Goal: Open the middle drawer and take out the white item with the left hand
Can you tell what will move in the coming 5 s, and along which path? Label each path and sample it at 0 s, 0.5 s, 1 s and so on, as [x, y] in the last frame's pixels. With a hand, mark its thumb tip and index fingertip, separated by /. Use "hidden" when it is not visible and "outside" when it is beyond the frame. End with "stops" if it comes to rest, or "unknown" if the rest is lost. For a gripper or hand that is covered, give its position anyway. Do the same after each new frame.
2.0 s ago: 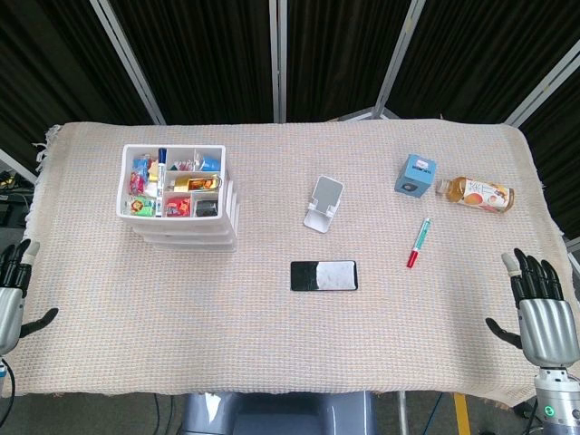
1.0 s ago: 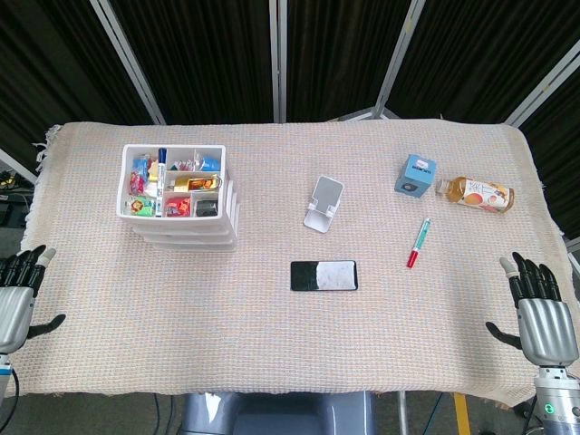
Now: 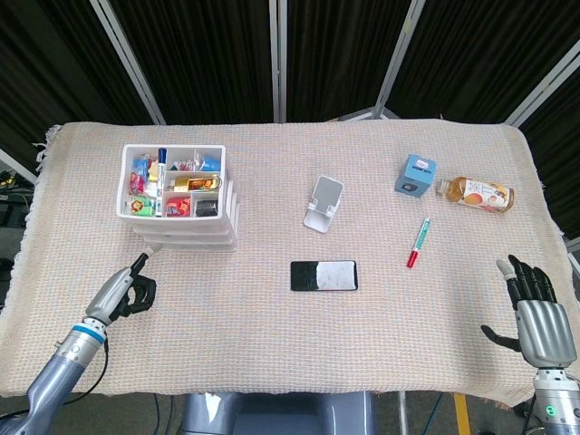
translucent middle drawer: [182, 208] [182, 208] [182, 208] [182, 208] [183, 209] [182, 214] [181, 222] stops
left hand: [151, 282]/[159, 246] [163, 269]/[168, 233] [175, 266]/[182, 233] [183, 263]/[185, 232] [187, 262]/[189, 233] [188, 267]/[189, 239] [182, 275]/[184, 247] [173, 282]/[179, 254] [160, 283]/[169, 254] [145, 274]/[149, 242] [144, 270]/[153, 242]
right hand: [482, 326]/[498, 261] [482, 326]/[498, 262] [480, 327]/[496, 262] [479, 328]/[493, 263] [477, 329]/[490, 264] [477, 330]/[489, 265] [475, 330]/[488, 265] [474, 331]/[487, 266] [473, 332]/[485, 267] stops

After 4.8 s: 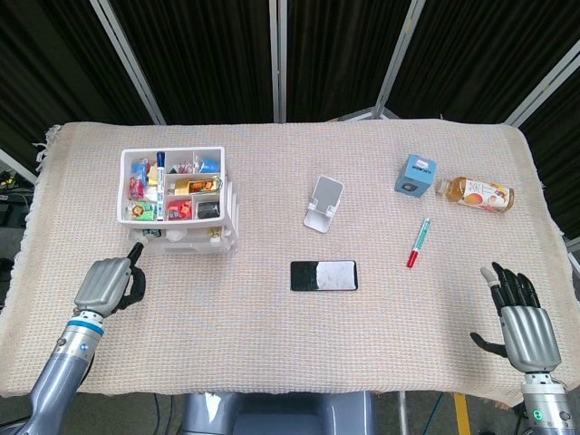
translucent middle drawer: [180, 224] [180, 227] [180, 244] [178, 251] stops
small white item with black loop: [176, 233] [177, 236] [178, 254] [175, 262] [174, 266] stops
left hand: [140, 271]/[148, 238] [147, 269]/[160, 247] [149, 282]/[164, 266] [147, 290]/[162, 273] [148, 295]/[158, 260] [145, 294]/[151, 245] [147, 277]/[154, 243] [161, 275]/[174, 247] [160, 275]/[176, 249] [161, 275]/[180, 251] [165, 275]/[184, 253]
right hand: [471, 334]/[482, 268] [470, 335]/[480, 269] [469, 336]/[478, 271] [467, 337]/[476, 272] [467, 337]/[475, 272] [465, 338]/[473, 273] [463, 339]/[470, 274] [465, 336]/[474, 272] stops

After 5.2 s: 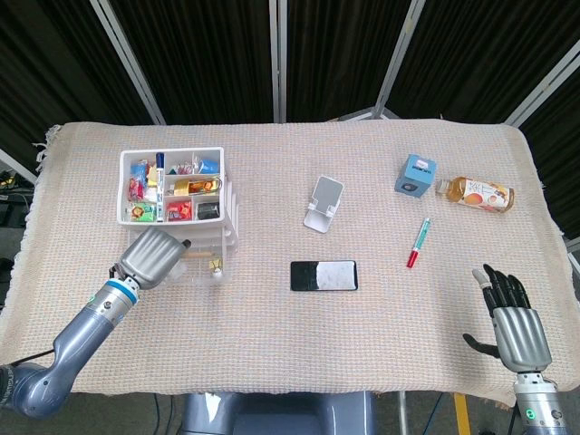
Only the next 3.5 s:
small white item with black loop: [175, 267] [176, 267] [172, 264] [161, 275] [157, 296] [178, 296] [190, 294] [188, 303]
left hand: [166, 275]/[184, 256] [167, 274]/[182, 256] [163, 271]/[177, 255] [150, 281]/[163, 265] [145, 302]/[158, 287] [156, 307]/[171, 288] [144, 311]/[159, 274] [129, 314]/[139, 260]

